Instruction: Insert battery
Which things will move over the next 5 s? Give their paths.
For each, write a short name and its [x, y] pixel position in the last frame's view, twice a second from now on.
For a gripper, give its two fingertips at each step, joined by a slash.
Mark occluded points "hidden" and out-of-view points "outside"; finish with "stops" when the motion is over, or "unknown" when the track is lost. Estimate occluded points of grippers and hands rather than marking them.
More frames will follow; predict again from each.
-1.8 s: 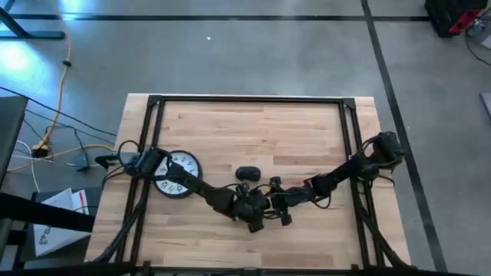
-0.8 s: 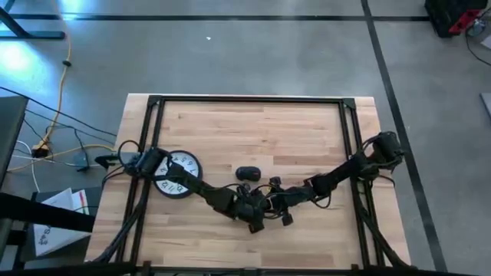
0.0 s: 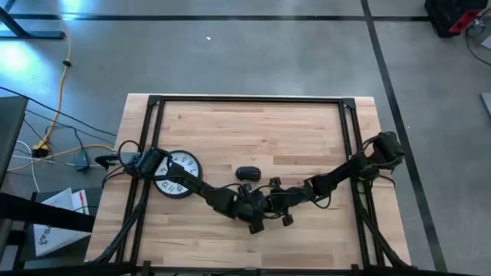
left gripper: [267, 209]/[268, 202] [267, 209]/[268, 202] [264, 209]/[263, 202] [258, 209]/[257, 203] [243, 213]/[241, 207] [237, 215]/[234, 209] stops
right gripper: [255, 210]/[254, 203] [255, 210]/[254, 203] [255, 210]/[254, 204] [254, 211]/[253, 204] [251, 213]/[249, 206] [248, 214]/[245, 207] stops

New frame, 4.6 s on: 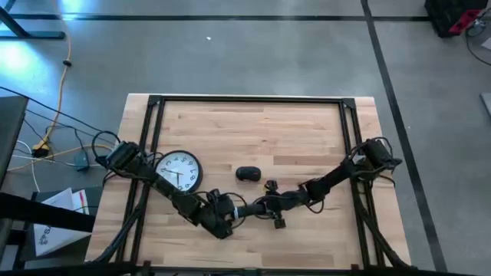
black and blue remote: [241, 212] [241, 212] [241, 212] [241, 212] [241, 212] [240, 212] [242, 211] [242, 211] [244, 208] [245, 207] [245, 203]
left gripper: [235, 215]/[232, 209] [235, 215]/[232, 209] [234, 215]/[232, 208] [233, 215]/[231, 208] [233, 215]/[231, 208] [233, 214]/[230, 207] [225, 211]/[222, 204] [230, 213]/[228, 206] [236, 211]/[233, 204] [238, 209]/[236, 203] [236, 206]/[233, 199]

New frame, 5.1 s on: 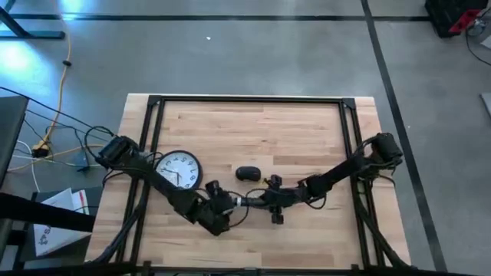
left gripper: [235, 205]/[232, 199] [234, 206]/[232, 199] [242, 207]/[239, 200] [242, 208]/[239, 201] [242, 208]/[239, 201] [242, 209]/[239, 202] [241, 208]/[238, 201] [234, 206]/[231, 198] [219, 203]/[214, 194] [216, 204]/[211, 195] [215, 205]/[210, 195]

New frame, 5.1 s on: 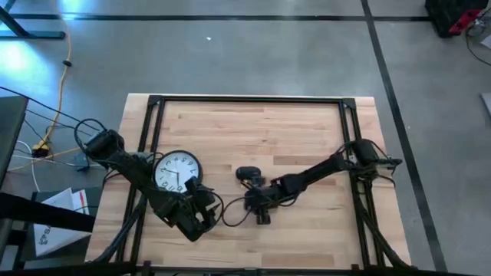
black and blue remote: hidden [274, 185] [291, 170] [294, 163] [292, 161] [291, 162] [291, 166] [297, 174] [298, 178] stops
left gripper: [215, 205]/[210, 195] [223, 204]/[216, 192] [265, 197]/[261, 182] [292, 184]/[287, 170] [297, 177]/[291, 165] [295, 170]/[290, 162] [298, 165]/[296, 160] [305, 174]/[304, 171] [305, 179]/[304, 175] stops
right gripper: [247, 205]/[245, 199] [269, 188]/[269, 179] [284, 172]/[287, 163] [287, 164]/[291, 155] [286, 162]/[290, 152] [287, 161]/[291, 150] [294, 163]/[297, 148] [302, 169]/[306, 153] [300, 181]/[301, 168] [299, 183]/[299, 175] [299, 183]/[299, 176]

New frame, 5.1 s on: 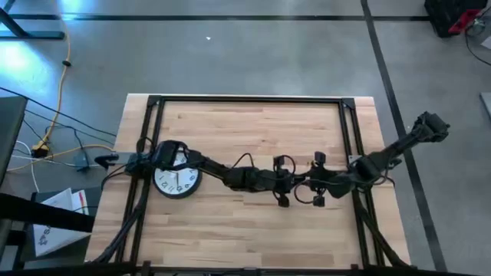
black and blue remote: [298, 179] hidden hidden hidden hidden hidden hidden hidden hidden hidden [302, 151]
left gripper: [305, 181]/[305, 177] [303, 187]/[303, 182] [302, 187]/[302, 183] [303, 186]/[303, 182] [286, 185]/[284, 179] [265, 184]/[260, 177] [244, 182]/[236, 174] [239, 185]/[232, 175] [246, 189]/[239, 178] [257, 187]/[255, 176] [246, 177]/[244, 168]
right gripper: [298, 182]/[298, 176] [293, 187]/[293, 181] [291, 187]/[291, 181] [290, 186]/[290, 180] [297, 188]/[297, 182] [308, 190]/[306, 183] [318, 193]/[315, 185] [326, 200]/[323, 192] [327, 200]/[324, 192] [321, 192]/[321, 184] [307, 180]/[309, 170]

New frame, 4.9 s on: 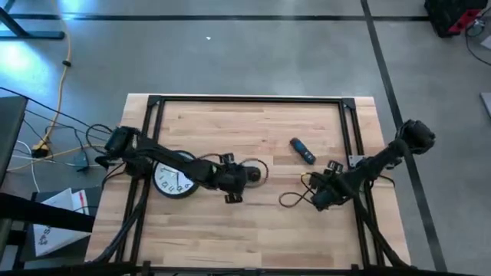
black and blue remote: [302, 151] hidden [303, 152] [315, 166] hidden hidden hidden hidden hidden hidden [325, 173]
black computer mouse: [248, 174] [248, 174] [248, 174] [248, 174] [248, 174] [251, 174] [255, 175] stops
left gripper: [249, 179]/[246, 170] [238, 169]/[234, 159] [239, 171]/[235, 160] [226, 170]/[223, 159] [232, 172]/[229, 162] [227, 170]/[224, 161] [217, 167]/[213, 158] [210, 163]/[206, 153] [205, 157]/[203, 147] [201, 151]/[199, 141] [198, 147]/[197, 137]
right gripper: [311, 185]/[314, 176] [291, 159]/[292, 150] [294, 148]/[302, 143] [300, 157]/[306, 151] [301, 169]/[306, 161] [300, 172]/[306, 163] [300, 173]/[305, 164] [299, 171]/[303, 162] [297, 163]/[300, 156] [294, 155]/[296, 150] [293, 150]/[294, 146]

